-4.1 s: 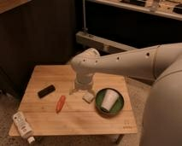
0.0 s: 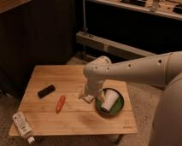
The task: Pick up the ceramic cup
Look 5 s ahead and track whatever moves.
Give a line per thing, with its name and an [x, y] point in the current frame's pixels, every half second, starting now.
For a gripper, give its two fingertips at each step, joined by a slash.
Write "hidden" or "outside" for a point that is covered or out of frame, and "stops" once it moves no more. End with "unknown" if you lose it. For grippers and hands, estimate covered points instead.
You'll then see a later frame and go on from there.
robot's right gripper: [101, 101]/[80, 99] [101, 102]/[80, 100] [102, 101]/[81, 98] [105, 96]/[85, 92] [108, 94]/[89, 88] [114, 97]/[96, 87] [109, 96]/[99, 91] [109, 96]/[107, 95] [113, 98]/[103, 94] [118, 100]/[100, 93] [118, 101]/[99, 94]

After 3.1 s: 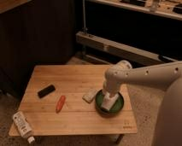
robot's right gripper: [110, 97]/[102, 92] [108, 95]/[106, 94] [114, 98]/[102, 94] [118, 100]/[100, 93] [117, 102]/[99, 94] [116, 104]/[99, 95] [114, 105]/[97, 96] [113, 106]/[96, 98] [113, 106]/[96, 98] [113, 106]/[97, 97] [114, 106]/[98, 97]

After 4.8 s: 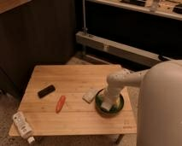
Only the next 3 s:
white ceramic cup: [110, 100] [110, 100] [109, 100] [109, 98] [110, 97] [111, 95] [111, 94]
robot's right gripper: [114, 105]/[98, 97] [114, 106]/[98, 97] [112, 104]/[100, 98] [107, 100]/[104, 99] [107, 97]/[106, 97] [107, 95]/[106, 95] [108, 94]/[107, 93]

